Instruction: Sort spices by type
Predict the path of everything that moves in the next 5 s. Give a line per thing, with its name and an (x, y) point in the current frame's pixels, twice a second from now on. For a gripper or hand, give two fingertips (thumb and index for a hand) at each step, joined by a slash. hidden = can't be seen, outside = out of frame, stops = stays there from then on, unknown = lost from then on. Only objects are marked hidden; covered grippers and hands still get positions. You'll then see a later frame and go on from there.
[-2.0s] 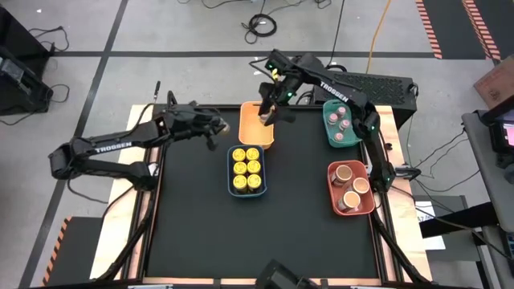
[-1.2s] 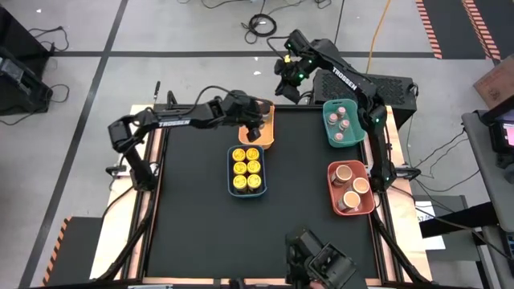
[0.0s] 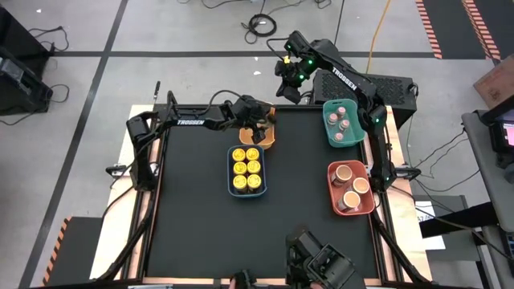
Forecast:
left gripper: (275, 113)/(274, 123) (275, 111)/(275, 121) (275, 113)/(274, 122) (272, 112)/(272, 122) (270, 111)/(269, 121) (269, 114)/(268, 124) (270, 117)/(268, 127) (271, 121)/(268, 130) (271, 122)/(268, 131) (271, 123)/(268, 132) (269, 118)/(266, 126)

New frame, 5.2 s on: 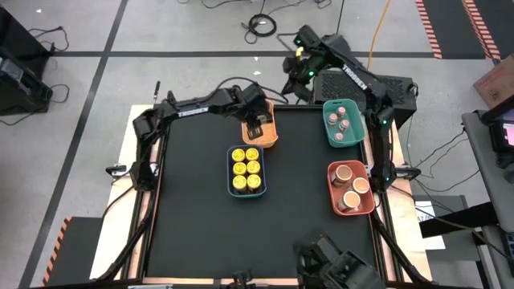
black-lidded spice jar: (261, 116) (247, 104) (236, 124) (239, 122) (239, 122) (239, 122) (239, 122) (239, 122) (239, 122) (240, 122) (251, 114)
left gripper: (268, 114)/(265, 123) (250, 101)/(245, 111) (238, 120)/(234, 131) (240, 120)/(239, 130) (240, 120)/(239, 130) (240, 120)/(239, 130) (240, 120)/(239, 130) (241, 120)/(240, 130) (241, 120)/(240, 130) (241, 115)/(240, 133) (227, 111)/(229, 129)
right gripper: (294, 98)/(282, 93) (297, 97)/(284, 94) (278, 112)/(262, 109) (268, 115)/(253, 110) (264, 108)/(248, 102) (259, 116)/(244, 108) (253, 124)/(240, 115) (248, 126)/(239, 117) (246, 125)/(239, 117) (246, 124)/(239, 116) (257, 115)/(248, 110)

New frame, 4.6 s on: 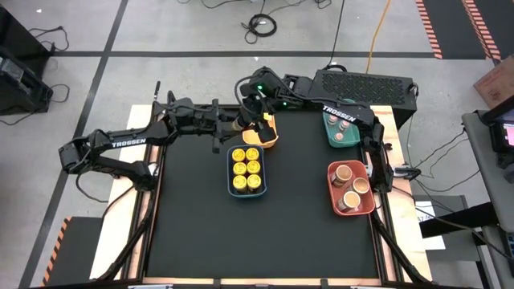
black-lidded spice jar: (240, 122) (254, 112) (250, 118) (253, 121) (260, 122) stops
left gripper: (241, 114)/(240, 133) (224, 111)/(226, 128) (215, 117)/(223, 131) (216, 121)/(223, 134) (216, 121)/(223, 135) (217, 122)/(224, 136) (217, 122)/(224, 136) (214, 124)/(221, 139) (206, 128)/(212, 144) (204, 130)/(209, 147) (202, 134)/(206, 151)
right gripper: (246, 124)/(239, 116) (259, 113)/(251, 108) (256, 119)/(246, 115) (259, 121)/(248, 117) (266, 122)/(255, 118) (268, 124)/(256, 119) (270, 122)/(255, 117) (274, 121)/(260, 112) (280, 131)/(271, 112) (293, 133)/(299, 119) (308, 146)/(311, 133)
human hand: outside outside outside (270, 286)/(273, 277) (277, 285)/(280, 274) (280, 283)/(283, 270) (281, 284)/(284, 271) (282, 287)/(286, 275) outside outside outside

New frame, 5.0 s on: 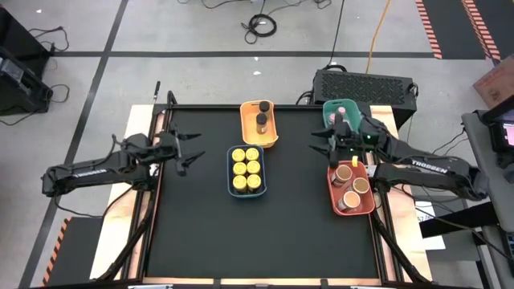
right gripper: (308, 146)/(311, 133) (315, 149)/(320, 145) (319, 149)/(322, 148) (323, 148)/(326, 146) stops

